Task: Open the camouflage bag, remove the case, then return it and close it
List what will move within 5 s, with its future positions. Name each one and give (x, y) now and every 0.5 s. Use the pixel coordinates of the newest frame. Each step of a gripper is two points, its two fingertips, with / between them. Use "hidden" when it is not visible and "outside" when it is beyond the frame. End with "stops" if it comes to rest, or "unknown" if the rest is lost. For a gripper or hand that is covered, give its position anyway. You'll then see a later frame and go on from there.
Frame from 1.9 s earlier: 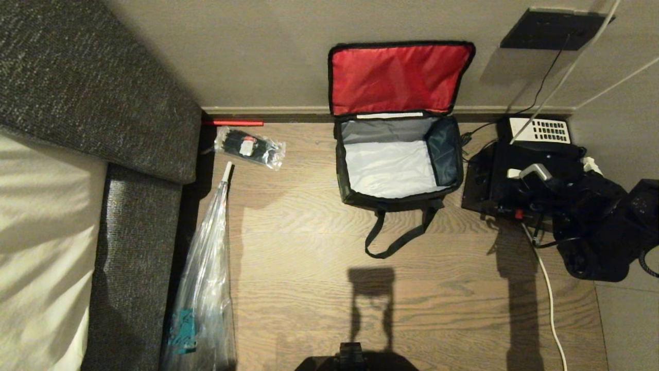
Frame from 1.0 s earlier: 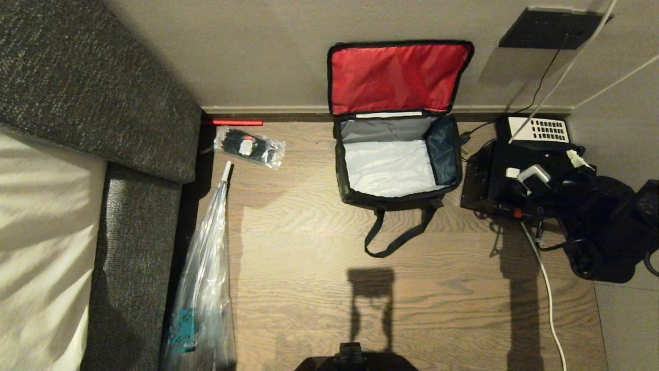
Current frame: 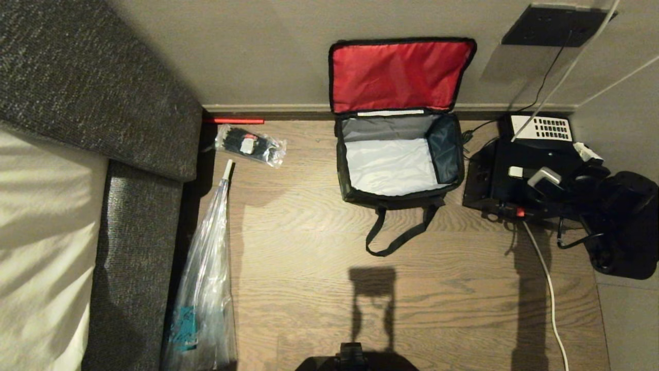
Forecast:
black case with handle: (523, 182) (523, 182) (525, 181) (526, 180) (528, 179) (538, 169) (548, 158) (559, 147) (558, 133) (541, 125) (520, 119)
robot's right gripper: (546, 183)/(576, 152) (549, 188)/(580, 158) (550, 186)/(569, 167) (557, 181)/(560, 178) (568, 166)/(571, 163) (587, 147)/(591, 144) (601, 133)/(606, 129) (623, 116)/(629, 112) (633, 95)/(639, 91) (604, 79)/(611, 74) (579, 71)/(586, 65)

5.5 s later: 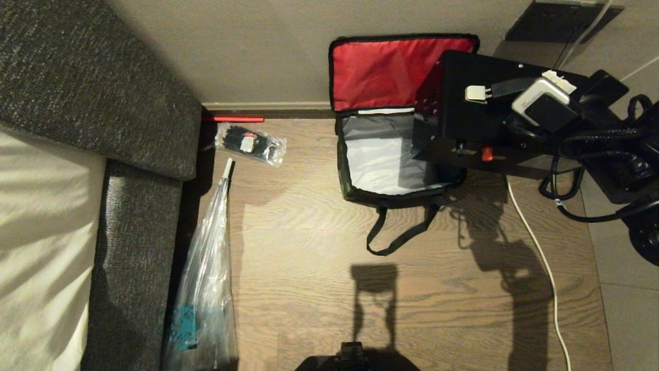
black case with handle: (497, 114) (474, 122) (450, 129) (433, 127) (425, 130) (418, 133) (413, 141) (410, 144) (412, 142) stops
robot's right gripper: (556, 64)/(562, 58) (515, 63)/(521, 57) (476, 75)/(481, 69) (460, 73)/(464, 67) (446, 80)/(451, 75) (438, 87)/(442, 82) (428, 99)/(432, 94) (425, 103)/(429, 98) (423, 105)/(427, 100) (428, 100)/(432, 95) (431, 91)/(435, 86)

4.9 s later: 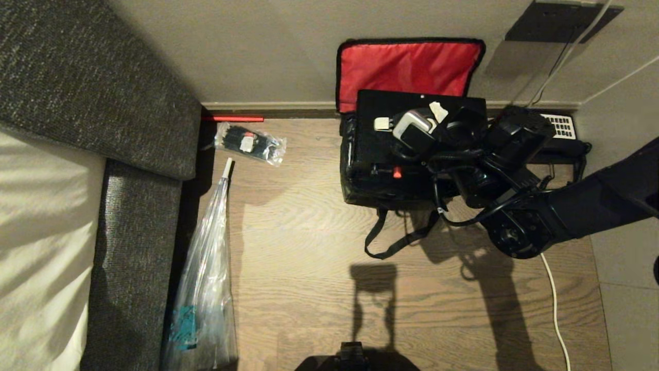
black case with handle: (416, 138) (414, 137) (410, 144) (405, 155) (400, 167) (396, 179) (394, 183) (395, 187) stops
camouflage bag with red lining: (406, 128) (404, 128) (403, 130) (401, 132) (400, 138) (398, 145) (398, 148) (399, 152) stops
robot's right gripper: (431, 93)/(435, 88) (428, 93)/(431, 88) (423, 101)/(426, 96) (416, 118)/(420, 114) (407, 138)/(410, 134) (402, 150)/(404, 147) (399, 156)/(402, 153) (397, 164)/(400, 160) (391, 180)/(405, 158) (400, 188)/(421, 154) (449, 173)/(455, 167)

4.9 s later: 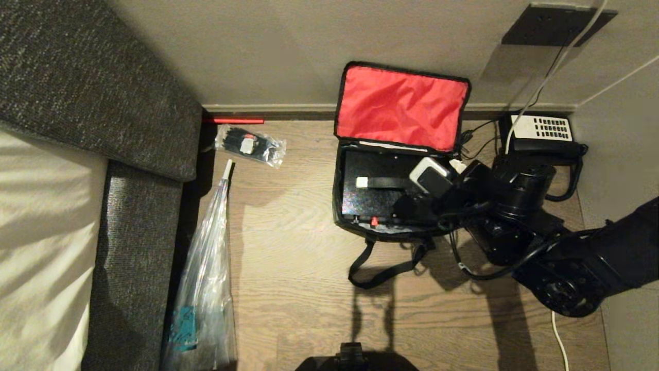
robot's right gripper: (439, 175)/(453, 160) (492, 176)/(493, 176) (492, 167)/(493, 167) (501, 137)/(502, 138) (480, 125)/(493, 142) (467, 114)/(482, 137) (460, 105)/(474, 129) (450, 94)/(459, 122) (445, 91)/(453, 123) (451, 94)/(459, 130) (464, 88)/(470, 128)

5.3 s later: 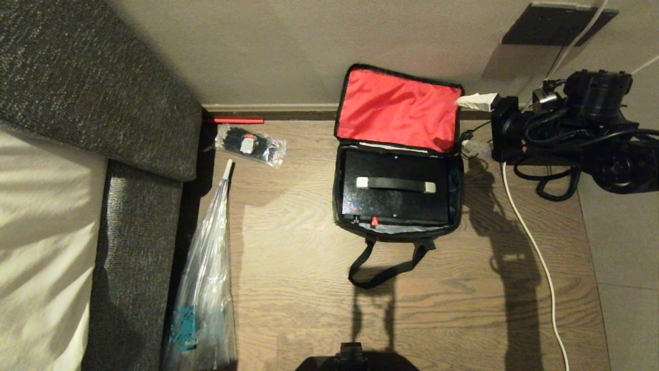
robot's right gripper: (461, 94)/(469, 135) (457, 93)/(470, 125) (476, 110)/(482, 124) (481, 151)/(482, 152) (464, 130)/(464, 131) (465, 135)/(466, 136) (472, 132)/(472, 133) (466, 131)/(466, 132) (465, 113)/(465, 114) (471, 108)/(471, 108) (472, 106)/(472, 107)

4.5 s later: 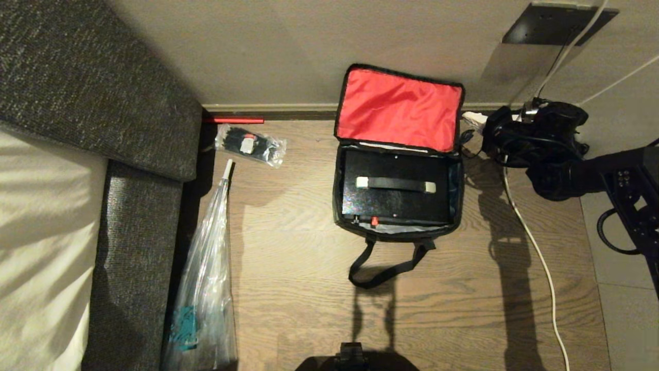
black case with handle: (395, 189) (395, 189) (396, 194) (397, 199) (398, 206) (398, 211) stops
camouflage bag with red lining: (398, 156) (398, 156) (399, 161) (399, 166) (400, 173) stops
robot's right gripper: (471, 108)/(471, 109) (472, 106)/(472, 107) (472, 107)/(472, 108) (472, 107)/(472, 108) (472, 107)/(472, 108) (470, 112)/(469, 113) (480, 121)/(480, 122) (470, 128)/(470, 128) (454, 133)/(454, 134) (460, 121)/(459, 122) (462, 129)/(462, 130)

